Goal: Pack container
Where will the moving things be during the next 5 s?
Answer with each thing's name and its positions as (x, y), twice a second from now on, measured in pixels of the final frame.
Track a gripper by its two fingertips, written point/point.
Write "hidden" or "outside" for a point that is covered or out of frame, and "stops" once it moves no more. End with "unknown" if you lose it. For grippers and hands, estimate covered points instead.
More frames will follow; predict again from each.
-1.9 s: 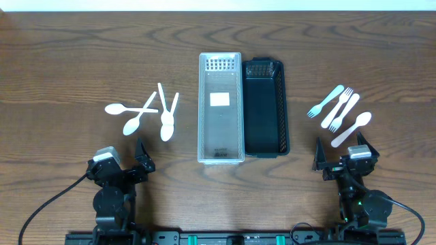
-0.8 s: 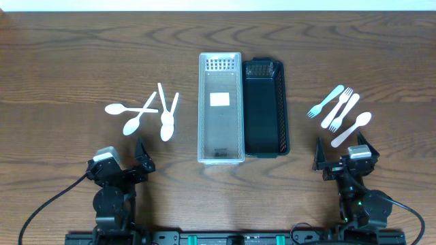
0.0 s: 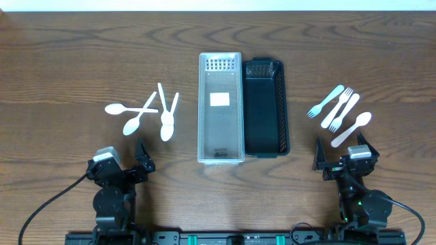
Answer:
thick-handled white spoon: (352, 129) (352, 129) (352, 129) (352, 129) (352, 129) (352, 129) (351, 128) (350, 127) (309, 119) (267, 110) (253, 119)
robot's left gripper: (105, 150)/(139, 140) (106, 149)/(140, 140) (127, 144)/(160, 142) (114, 102)/(151, 98) (120, 97)/(155, 93) stops
robot's right gripper: (319, 138)/(357, 133) (315, 138)/(346, 135) (308, 141)/(331, 141) (340, 104)/(374, 118) (356, 107)/(378, 121) (357, 117)/(370, 129) (347, 119)/(361, 129) (351, 126)/(353, 127) (335, 86)/(336, 86) (264, 104)/(272, 105) (314, 76)/(339, 85)

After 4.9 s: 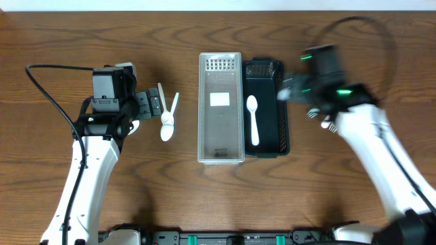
white plastic fork: (344, 113) (344, 113) (344, 113) (349, 117) (316, 114) (282, 111) (262, 109) stops
robot's right gripper: (282, 85)/(308, 90) (354, 98)/(371, 110) (341, 114)/(355, 123) (347, 120)/(348, 121) (330, 72)/(331, 72) (261, 106)/(262, 106) (291, 55)/(318, 59) (337, 87)/(355, 97) (330, 101)/(348, 110) (333, 101)/(348, 109) (335, 102)/(346, 108)

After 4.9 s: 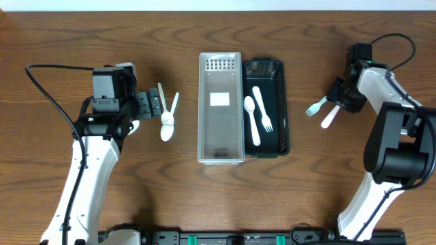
white plastic fork: (337, 108) (339, 111) (327, 114) (279, 114) (251, 115) (249, 116) stops
mint green plastic fork: (324, 100) (324, 100) (324, 100) (324, 100) (324, 100) (324, 100) (324, 100) (326, 102) (312, 87) (283, 71) (273, 112)
robot's left gripper: (122, 99)/(156, 95) (122, 99)/(156, 95) (122, 99)/(156, 95) (122, 99)/(156, 95) (122, 99)/(156, 95) (122, 99)/(156, 95) (122, 99)/(156, 95) (122, 99)/(156, 95) (122, 99)/(156, 95) (122, 99)/(156, 95) (124, 110)/(157, 103)
robot's right gripper: (335, 102)/(346, 108) (339, 104)/(342, 107) (337, 88)/(339, 89) (260, 83)/(262, 83) (258, 77)/(283, 79) (342, 78)/(357, 90) (320, 96)/(333, 108) (323, 103)/(329, 109) (323, 83)/(325, 84) (267, 88)/(269, 88) (255, 87)/(280, 89)

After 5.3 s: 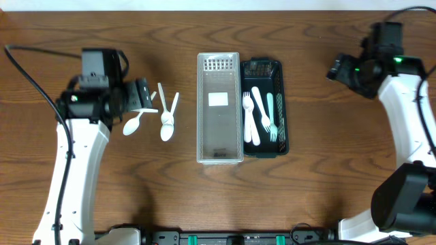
thin white plastic spoon: (128, 110) (128, 110) (128, 110) (128, 110) (128, 109) (129, 108) (129, 107) (129, 107) (129, 108) (128, 99) (168, 95)
robot's left gripper: (106, 100)/(143, 94) (98, 102)/(124, 80) (127, 116)/(136, 91) (131, 124)/(137, 102) (134, 121)/(139, 103) (133, 120)/(139, 102) (126, 115)/(133, 96) (125, 118)/(132, 100) (125, 119)/(132, 104) (129, 110)/(130, 109) (180, 71)/(181, 71)
robot's right gripper: (328, 70)/(353, 83) (342, 75)/(367, 90) (341, 81)/(365, 96) stops

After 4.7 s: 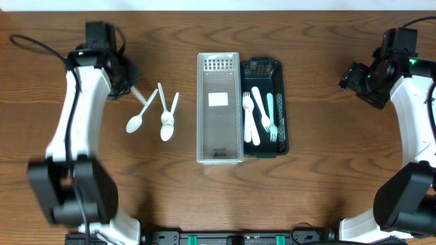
thin white plastic spoon: (129, 84) (203, 104) (223, 115) (229, 122) stops
thin white plastic spoon: (141, 114) (141, 114) (141, 114) (141, 114) (141, 114) (141, 114) (150, 107) (196, 73) (220, 118) stops
robot's left gripper: (128, 85)/(128, 84) (215, 93)/(216, 93) (193, 92)/(219, 97) (116, 90)/(142, 95) (130, 105)/(146, 115) (142, 113)/(151, 118) (141, 113)/(141, 114) (196, 68)/(197, 68) (214, 108)/(228, 106) (156, 79)/(183, 79) (164, 100)/(182, 107)

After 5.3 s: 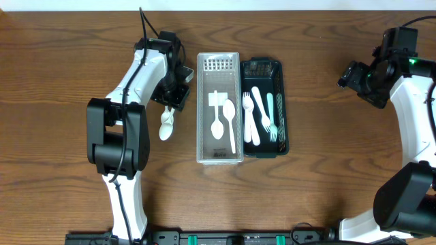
thin white plastic spoon: (170, 119) (173, 119) (180, 117) (174, 118) (173, 125) (171, 118) (171, 118) (171, 118) (179, 115) (205, 107) (230, 98)
thin white plastic spoon: (166, 108) (165, 108) (163, 109) (157, 108) (153, 109) stops
robot's left gripper: (169, 104)/(181, 109) (173, 103)/(184, 108) (174, 109)/(183, 113) (177, 115)/(179, 115) (175, 119)/(176, 120) (200, 80)/(203, 80) (158, 98)/(169, 97) (161, 110)/(174, 108) (169, 117)/(170, 117) (176, 94)/(177, 93) (233, 91)/(236, 91)

